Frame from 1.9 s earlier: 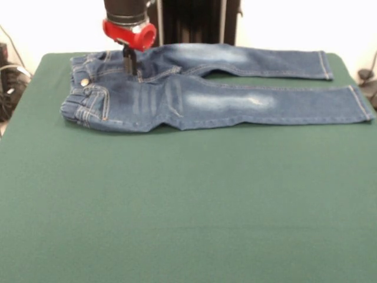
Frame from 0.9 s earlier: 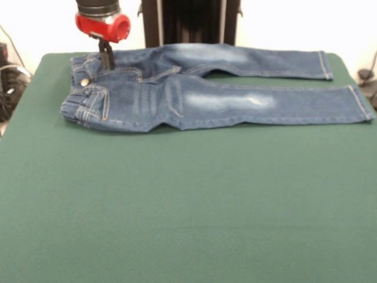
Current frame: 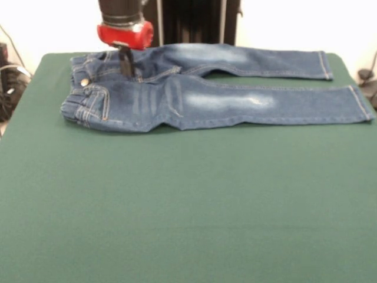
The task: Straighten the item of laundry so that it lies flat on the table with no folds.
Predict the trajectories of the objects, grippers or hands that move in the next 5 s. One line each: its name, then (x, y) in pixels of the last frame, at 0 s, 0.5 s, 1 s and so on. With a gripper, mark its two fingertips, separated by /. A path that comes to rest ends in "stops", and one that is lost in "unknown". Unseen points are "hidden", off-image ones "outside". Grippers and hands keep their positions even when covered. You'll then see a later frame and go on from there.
black two-finger gripper: (125, 75)/(132, 77) (152, 88)/(159, 88) (150, 89)/(157, 89) (150, 89)/(156, 89) (132, 85)/(138, 84) (96, 77)/(103, 77) (68, 71)/(76, 72) (77, 69)/(84, 69) (86, 64)/(94, 64) (99, 71)/(106, 71) (121, 82)/(128, 82)

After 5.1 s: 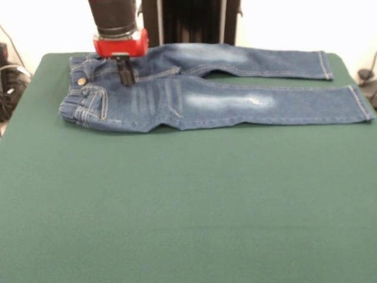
black two-finger gripper: (125, 85)/(133, 84) (135, 93)/(143, 92) (134, 93)/(141, 92) (123, 92)/(130, 91) (85, 81)/(92, 81) (48, 66)/(55, 66) (55, 63)/(63, 63) (76, 65)/(84, 65) (83, 66)/(91, 66) (97, 70)/(104, 70) (111, 62)/(118, 62)

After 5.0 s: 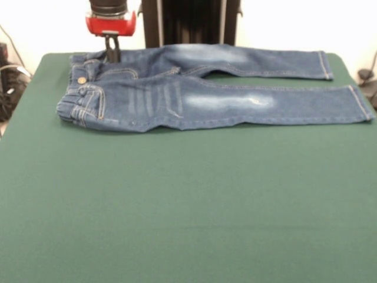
black two-finger gripper: (111, 62)/(118, 62) (127, 55)/(134, 55) (143, 60)/(150, 59) (144, 63)/(151, 62) (143, 64)/(150, 62) (137, 64)/(144, 62) (117, 64)/(123, 63) (105, 63)/(112, 63) (109, 63)/(116, 62) (153, 74)/(160, 73) (156, 77)/(163, 77)

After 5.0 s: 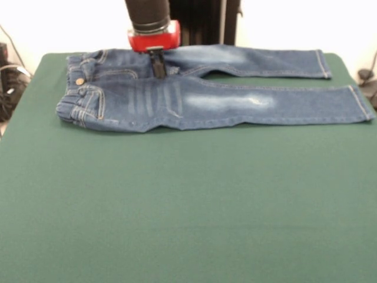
black two-finger gripper: (157, 78)/(164, 77) (142, 73)/(150, 73) (158, 85)/(166, 84) (164, 92)/(172, 91) (142, 87)/(149, 87) (126, 82)/(133, 82) (131, 83)/(138, 83) (131, 88)/(138, 88) (130, 88)/(137, 88) (119, 91)/(126, 90) (98, 92)/(106, 91)

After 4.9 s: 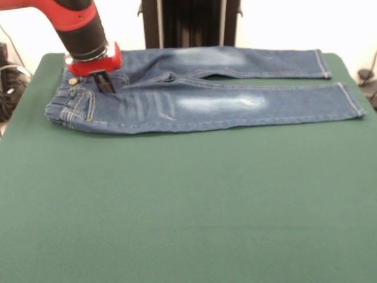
blue jeans: (194, 90) (192, 91) (184, 92) stops
black two-finger gripper: (105, 93)/(112, 93) (83, 88)/(91, 87) (55, 82)/(63, 81) (51, 76)/(60, 75) (70, 73)/(78, 73) (72, 71)/(80, 71) (72, 71)/(80, 71) (77, 67)/(84, 67) (85, 57)/(92, 57) (107, 65)/(114, 64) (106, 65)/(113, 64)

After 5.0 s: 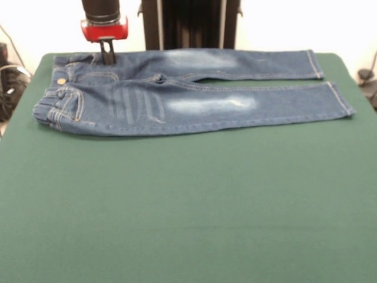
black two-finger gripper: (106, 65)/(113, 64) (103, 63)/(110, 63) (88, 58)/(95, 57) (56, 34)/(63, 34) (55, 23)/(62, 23) (95, 37)/(102, 37) (129, 51)/(136, 50) (146, 56)/(152, 55) (150, 57)/(156, 56) (148, 58)/(155, 58) (145, 53)/(152, 52)

